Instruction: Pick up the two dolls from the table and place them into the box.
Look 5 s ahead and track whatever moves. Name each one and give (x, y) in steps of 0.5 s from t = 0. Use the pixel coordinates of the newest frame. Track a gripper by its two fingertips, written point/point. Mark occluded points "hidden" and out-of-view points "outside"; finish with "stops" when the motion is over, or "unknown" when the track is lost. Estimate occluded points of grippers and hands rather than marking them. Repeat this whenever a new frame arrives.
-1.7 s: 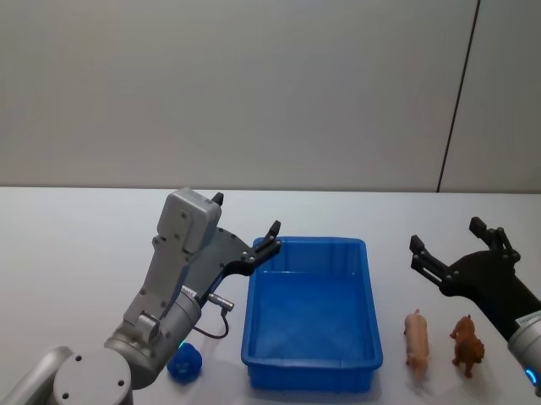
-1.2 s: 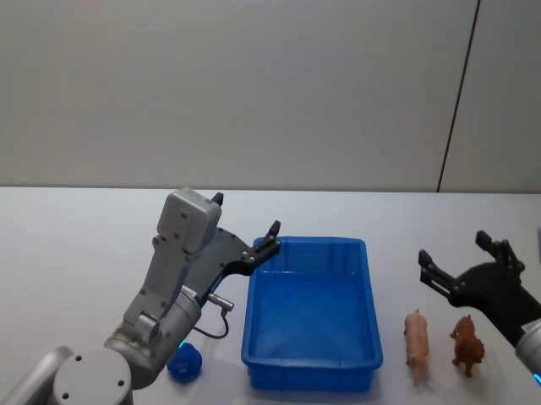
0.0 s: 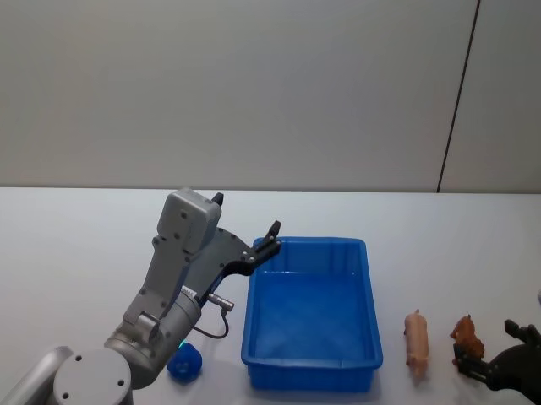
brown toy lion: (467, 345) (468, 344) (468, 341) (464, 322) (447, 289) (394, 285) (344, 309) (315, 348) stops
robot's right gripper: (456, 351)/(503, 328) (455, 369)/(495, 350) (459, 355)/(478, 347) (459, 340)/(479, 332) (450, 299)/(469, 289) (397, 289)/(414, 276) (348, 309)/(368, 291) (342, 308)/(379, 277) (381, 306)/(422, 279) (407, 331)/(448, 308) (402, 353)/(443, 330)

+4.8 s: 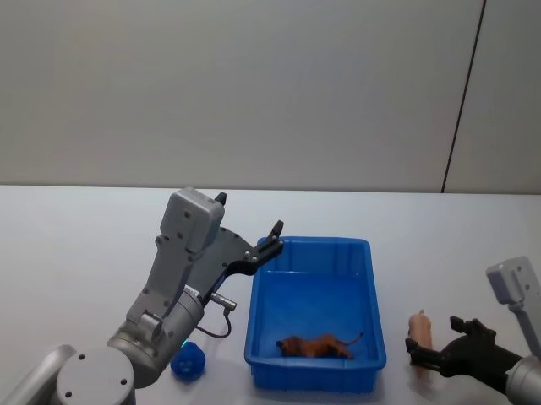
pink toy pig: (417, 343) (422, 351) (418, 342) (413, 331) (412, 315) (401, 278) (367, 268) (342, 281) (329, 293) (315, 305) (315, 305)
robot's left gripper: (219, 196)/(273, 222) (219, 196)/(273, 222) (219, 196)/(273, 222) (219, 196)/(273, 222) (219, 196)/(273, 222) (219, 196)/(273, 222) (219, 196)/(273, 222) (219, 196)/(273, 222) (219, 196)/(273, 222) (218, 196)/(272, 222) (195, 215)/(249, 241)
robot's right gripper: (406, 346)/(447, 324) (397, 357)/(437, 334) (396, 355)/(428, 338) (403, 345)/(418, 338) (405, 331)/(420, 324) (400, 287)/(416, 280) (360, 276)/(375, 267) (330, 294)/(358, 276) (349, 287)/(390, 262) (384, 288)/(426, 264) (395, 289)/(437, 265)

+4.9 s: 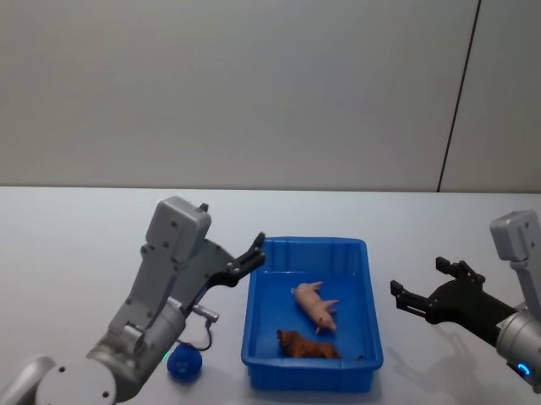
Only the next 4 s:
round blue toy: (184, 362) (184, 362) (184, 362) (184, 362) (184, 362) (188, 362) (197, 344) (229, 294) (261, 287)
robot's left gripper: (202, 207)/(256, 234) (169, 256)/(223, 279) (157, 308)/(209, 330) (159, 330)/(208, 352) (168, 347)/(201, 364) (178, 356)/(195, 364) (185, 339)/(198, 347) (218, 284)/(227, 290) (257, 249)/(273, 262)

